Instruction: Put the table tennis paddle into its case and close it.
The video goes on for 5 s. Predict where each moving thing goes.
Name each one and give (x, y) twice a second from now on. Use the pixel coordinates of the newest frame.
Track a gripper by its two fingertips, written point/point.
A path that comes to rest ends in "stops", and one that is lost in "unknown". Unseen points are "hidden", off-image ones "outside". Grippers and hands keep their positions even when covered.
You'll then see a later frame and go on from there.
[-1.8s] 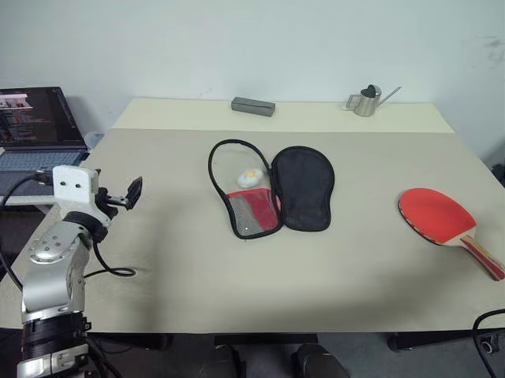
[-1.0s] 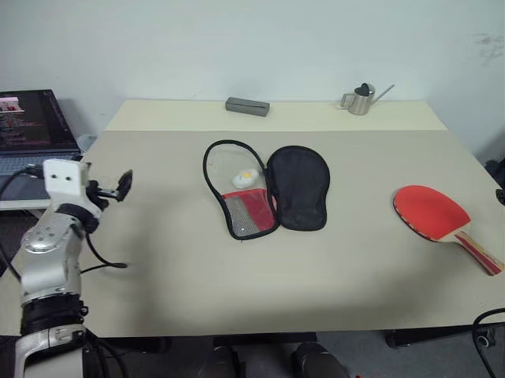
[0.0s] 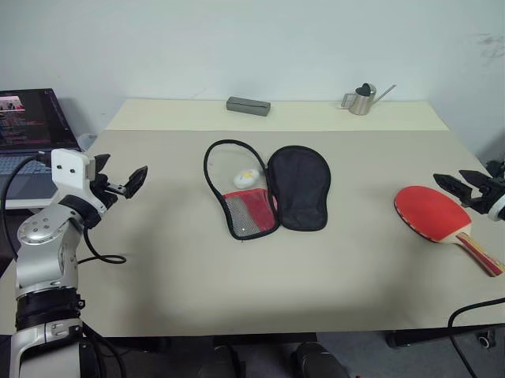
red table tennis paddle: (440, 220) (440, 220) (440, 220) (440, 220) (440, 220) (440, 220) (444, 222) (453, 227) (455, 228) (455, 228) (451, 226)
red and black paddle case: (269, 188) (269, 188) (269, 188) (269, 188) (269, 188) (268, 186) (276, 186) (299, 188) (309, 191) stops
white plush duck keychain: (246, 178) (246, 178) (246, 178) (246, 178) (246, 178) (246, 178) (249, 178) (260, 176) (266, 172) stops
left gripper: (147, 166)/(110, 154) (163, 167)/(129, 154) (191, 168)/(162, 152) (212, 187)/(190, 166) (231, 193)/(218, 166) (232, 198)/(221, 169) (230, 201)/(218, 173) (236, 205)/(226, 175) (244, 206)/(236, 176) (246, 206)/(239, 174) (248, 206)/(240, 174)
right gripper: (433, 175)/(458, 170) (401, 177)/(424, 172) (336, 182)/(355, 176) (318, 183)/(335, 176) (312, 188)/(329, 182) (315, 190)/(326, 185) (326, 191)/(331, 188) (349, 197)/(352, 195) (359, 204)/(362, 201) (360, 205)/(363, 202) (368, 202)/(373, 202)

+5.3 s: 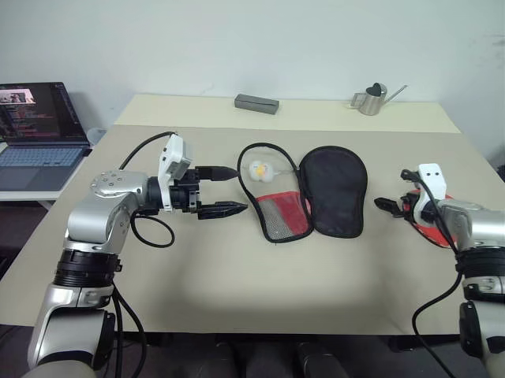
red table tennis paddle: (448, 224) (448, 224) (446, 223) (445, 223) (444, 222) (437, 219) (430, 206) (396, 168) (342, 157) (331, 165) (325, 175)
red and black paddle case: (305, 192) (303, 192) (301, 192) (301, 192) (299, 193) (294, 194) (293, 194) (297, 193) stops
white plush duck keychain: (262, 171) (262, 171) (260, 172) (259, 172) (257, 172) (253, 174) (252, 174) (255, 173) stops
left gripper: (249, 206)/(240, 173) (261, 203)/(253, 170) (283, 196)/(275, 158) (292, 206)/(287, 165) (292, 207)/(289, 165) (280, 203)/(274, 163) (252, 197)/(240, 163) (248, 200)/(235, 167) (242, 199)/(228, 166) (239, 192)/(226, 158) (246, 179)/(234, 143)
right gripper: (374, 201)/(380, 202) (397, 195)/(422, 189) (437, 223)/(461, 213) (460, 246)/(486, 236) (458, 251)/(485, 243) (453, 246)/(470, 242) (443, 235)/(457, 231) (404, 199)/(417, 196) (343, 187)/(355, 184) (329, 193)/(341, 188) (324, 202)/(338, 197)

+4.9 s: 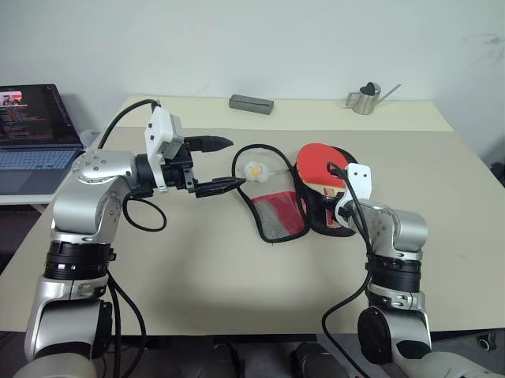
red table tennis paddle: (324, 175) (327, 177) (331, 179) (325, 182) (324, 182) (325, 182) (330, 183) (330, 183) (331, 183) (333, 183) (337, 184)
red and black paddle case: (298, 192) (299, 192) (299, 191) (295, 192) (294, 192) (295, 192) (299, 192) (299, 192) (301, 192) (306, 190) (329, 188)
left gripper: (246, 180)/(234, 143) (246, 179)/(234, 142) (246, 178)/(234, 141) (246, 179)/(234, 143) (237, 173)/(220, 140) (212, 187)/(193, 162) (209, 187)/(192, 162) (228, 198)/(214, 174) (240, 195)/(225, 173) (260, 185)/(243, 162) (301, 182)/(287, 158)
right gripper: (323, 201)/(337, 196) (326, 204)/(340, 199) (329, 207)/(343, 202) (319, 204)/(342, 199) (313, 169)/(343, 168) (318, 177)/(333, 169) (342, 173)/(346, 169) (340, 180)/(342, 177) (339, 174)/(341, 172) (340, 178)/(343, 175) (359, 185)/(361, 183)

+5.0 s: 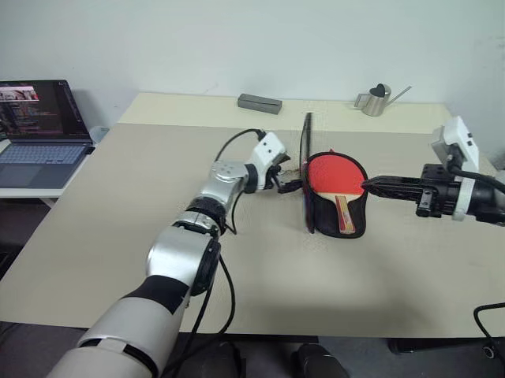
red table tennis paddle: (337, 184) (333, 183) (333, 183) (331, 183) (331, 183) (331, 183) (331, 184) (331, 185) (326, 196) (321, 211) (316, 229)
red and black paddle case: (331, 188) (333, 192) (333, 192) (331, 191) (331, 191) (331, 191) (332, 192) (333, 192) (327, 204) (323, 220) (319, 240)
left gripper: (305, 182)/(290, 158) (324, 179)/(309, 155) (271, 189)/(262, 158) (264, 182)/(254, 146) (253, 189)/(246, 152) (243, 188)/(237, 150) (241, 202)/(236, 165) (239, 217)/(235, 179) (238, 238)/(236, 197) (238, 263)/(239, 220) (241, 272)/(245, 227)
right gripper: (361, 185)/(363, 183) (369, 187)/(372, 184) (359, 186)/(361, 184) (355, 193)/(366, 186) (342, 198)/(359, 193) (341, 203)/(349, 202) (342, 205)/(348, 203) (342, 206)/(347, 204) (338, 220)/(343, 218) (334, 236)/(340, 234) (332, 256)/(338, 254)

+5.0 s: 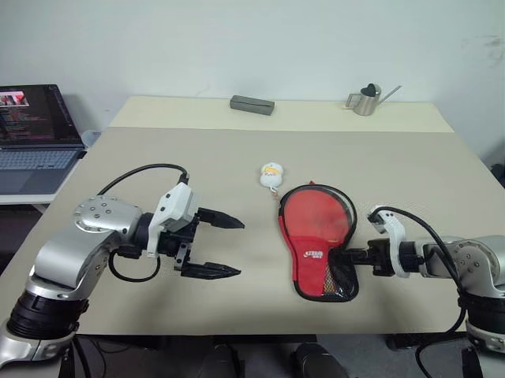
red table tennis paddle: (316, 229) (319, 241) stops
red and black paddle case: (319, 240) (321, 254) stops
left gripper: (241, 272)/(245, 227) (242, 275)/(247, 229) (244, 276)/(249, 231) (244, 273)/(247, 228) (240, 252)/(238, 212) (220, 226)/(210, 191) (211, 201)/(195, 171) (222, 205)/(208, 176) (238, 199)/(222, 175) (256, 191)/(238, 172) (274, 183)/(254, 170)
right gripper: (332, 256)/(338, 254) (335, 271)/(340, 269) (331, 272)/(336, 270) (336, 260)/(345, 254) (348, 223)/(365, 203) (318, 234)/(327, 199) (290, 232)/(300, 206) (295, 240)/(305, 216) (293, 241)/(302, 216) (291, 242)/(301, 217) (289, 243)/(299, 218)

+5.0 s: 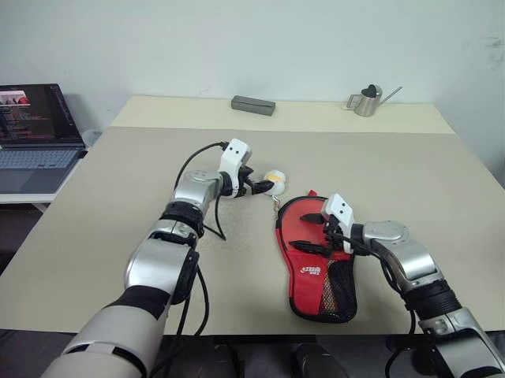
white plush duck keychain: (273, 183) (275, 183) (279, 183) (281, 183) (289, 180) (299, 183) (302, 185) (304, 186) (304, 187) (300, 186) (294, 186)
left gripper: (274, 183)/(254, 170) (286, 189)/(267, 175) (288, 190)/(272, 179) (283, 187)/(275, 181) (289, 185)/(282, 179) (299, 186)/(293, 181) (302, 189)/(296, 183) (304, 190)/(298, 184) (304, 190)/(299, 185) (300, 190)/(295, 184) (295, 190)/(289, 184)
right gripper: (289, 243)/(299, 218) (287, 243)/(299, 218) (287, 244)/(300, 220) (287, 246)/(301, 222) (285, 246)/(301, 222) (289, 245)/(307, 223) (296, 250)/(315, 229) (295, 248)/(315, 229) (290, 242)/(310, 225) (289, 238)/(309, 220) (289, 236)/(309, 218)

